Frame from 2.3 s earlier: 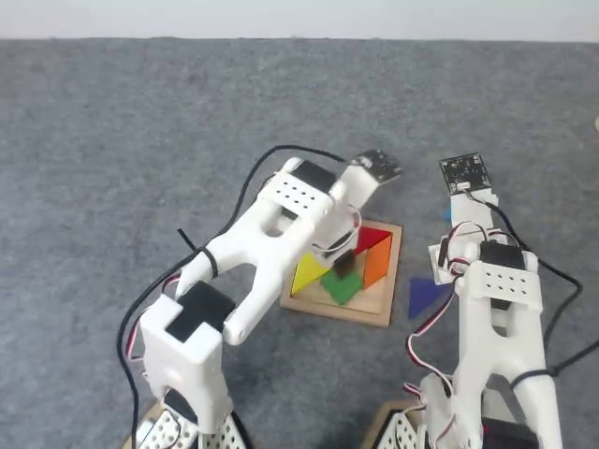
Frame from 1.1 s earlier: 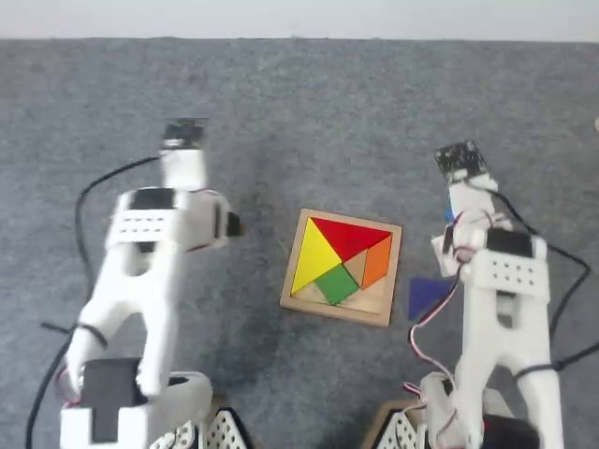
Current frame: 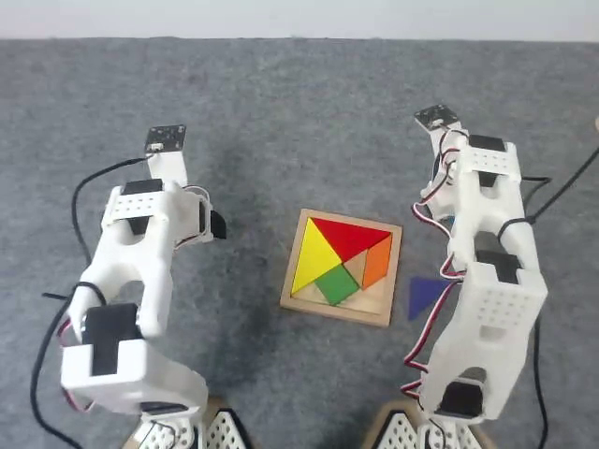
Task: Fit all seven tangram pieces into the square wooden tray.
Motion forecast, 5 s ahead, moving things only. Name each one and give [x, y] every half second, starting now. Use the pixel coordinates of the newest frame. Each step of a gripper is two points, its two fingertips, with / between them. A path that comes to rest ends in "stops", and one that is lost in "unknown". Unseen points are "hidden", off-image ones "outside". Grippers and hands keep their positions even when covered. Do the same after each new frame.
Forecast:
small blue triangle: [455, 223] [410, 219] [365, 215] [315, 256] [296, 291] [281, 300] [282, 299] [282, 299] [282, 299] [283, 298] [288, 289]
left gripper: [221, 234]/[226, 239] [220, 234]/[225, 239] [219, 235]/[224, 239] [156, 206]/[161, 210] [111, 188]/[116, 192] [121, 198]/[126, 202] [164, 251]/[169, 254] [198, 312]/[204, 315] [247, 317]/[253, 320] [259, 308]/[265, 311] [264, 295]/[270, 298]
right gripper: [445, 223]/[466, 219] [399, 217]/[421, 217] [354, 210]/[376, 214] [307, 247]/[326, 260] [287, 281]/[306, 296] [299, 267]/[321, 279] [379, 244]/[403, 244] [426, 285]/[447, 284] [424, 290]/[445, 290] stops

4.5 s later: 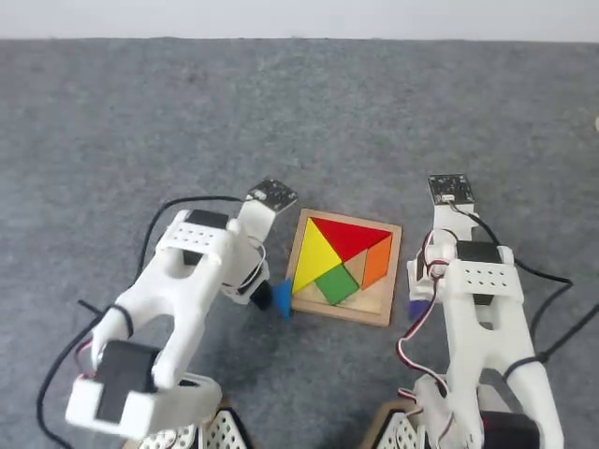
small blue triangle: [283, 298] [288, 289] [293, 280] [299, 275] [306, 287] [308, 289] [308, 289] [308, 289] [310, 291] [314, 295] [314, 302]
left gripper: [259, 308]/[265, 311] [264, 295]/[270, 298] [269, 282]/[274, 285] [275, 274]/[281, 276] [290, 280]/[296, 283] [292, 276]/[298, 279] [293, 274]/[299, 277] [297, 278]/[302, 281] [303, 276]/[309, 279] [313, 278]/[318, 281] [332, 273]/[338, 276]

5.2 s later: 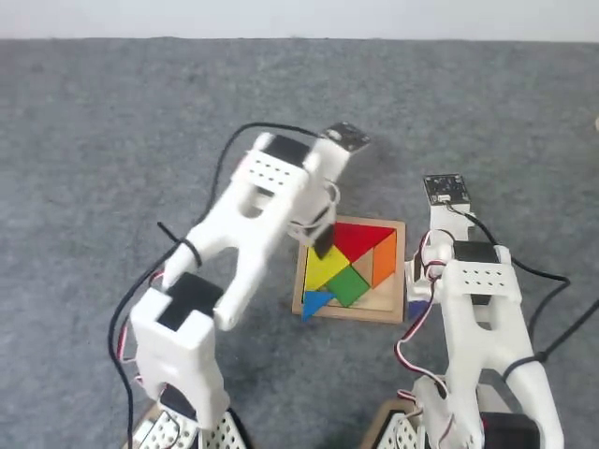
left gripper: [317, 256]/[323, 259] [287, 294]/[293, 297] [285, 310]/[290, 312] [284, 316]/[290, 319] [284, 323]/[289, 325] [286, 327]/[291, 329] [295, 322]/[301, 324] [305, 317]/[311, 319] [310, 309]/[315, 311] [313, 303]/[318, 305] [309, 296]/[314, 298]
right gripper: [422, 290]/[443, 290] [422, 290]/[443, 290] [422, 290]/[443, 290] [422, 290]/[443, 290] [422, 290]/[443, 290] [422, 290]/[443, 290] [422, 290]/[443, 290] [422, 290]/[443, 290] [452, 290]/[473, 293] stops

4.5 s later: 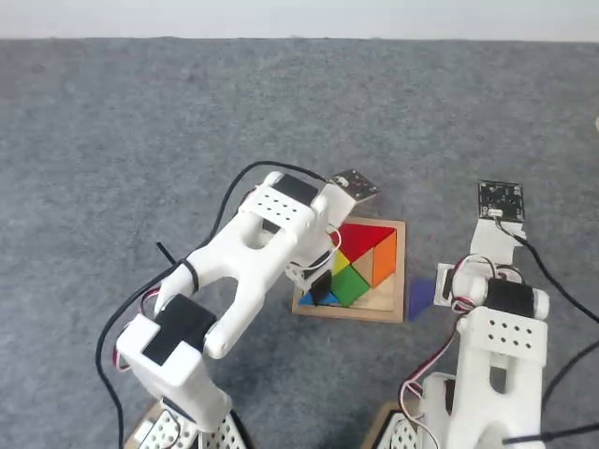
small blue triangle: [318, 297] [313, 295] [307, 292] [307, 292] [315, 294] [322, 297] stops
left gripper: [313, 303]/[318, 305] [309, 296]/[314, 298] [305, 289]/[310, 291] [301, 285]/[307, 287] [299, 283]/[304, 285] [299, 278]/[304, 280] [307, 297]/[313, 299] [310, 282]/[316, 284] [280, 249]/[286, 252] [255, 228]/[260, 232] [251, 224]/[256, 228]
right gripper: [454, 292]/[475, 295] [452, 292]/[472, 294] [450, 292]/[470, 294] [448, 292]/[469, 294] [448, 292]/[469, 294] [448, 292]/[469, 294] [448, 292]/[469, 294] [448, 292]/[469, 294] [468, 278]/[488, 282] [433, 283]/[454, 285] [424, 283]/[444, 286]

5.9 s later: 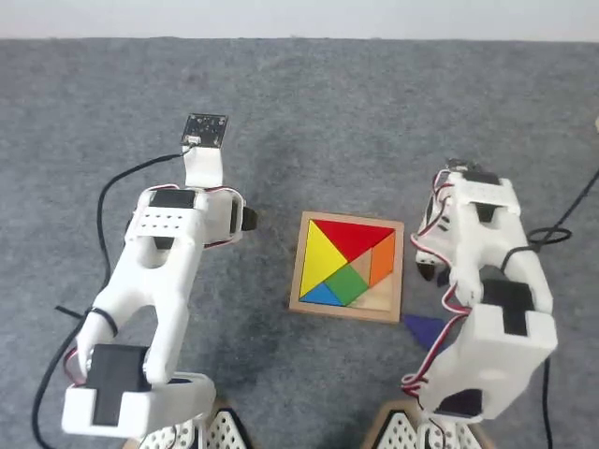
purple triangle: [428, 329] [428, 333] [428, 340] [439, 327] [457, 305] [461, 300] hidden hidden hidden hidden hidden
right gripper: [427, 279]/[442, 284] [430, 303]/[447, 301] [415, 348]/[435, 338] [423, 333]/[444, 324] [448, 291]/[470, 284] [470, 265]/[491, 261] [455, 292]/[478, 288] [449, 309]/[472, 304] [448, 316]/[470, 310] [444, 318]/[466, 310] [440, 320]/[461, 311]

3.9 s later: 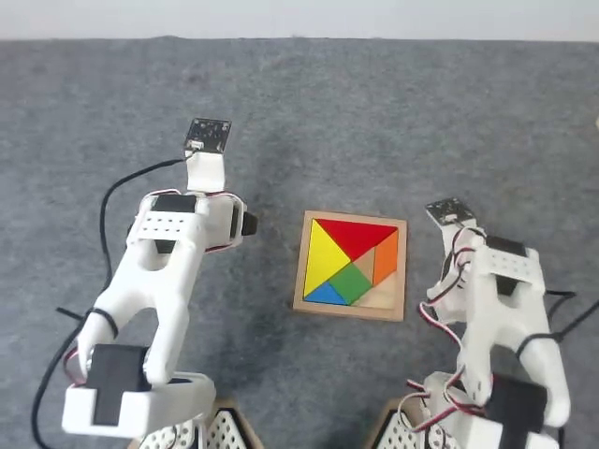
purple triangle: hidden hidden hidden [434, 300] [443, 260] [448, 258] [448, 258] [448, 258] [445, 256] [436, 245] [432, 240]
right gripper: [449, 316]/[471, 310] [445, 318]/[466, 310] [441, 319]/[462, 311] [437, 321]/[458, 311] [451, 283]/[473, 284] [488, 268]/[510, 275] [466, 267]/[490, 271] [444, 265]/[471, 267] [427, 261]/[453, 260] [421, 245]/[446, 245] [414, 237]/[441, 241]

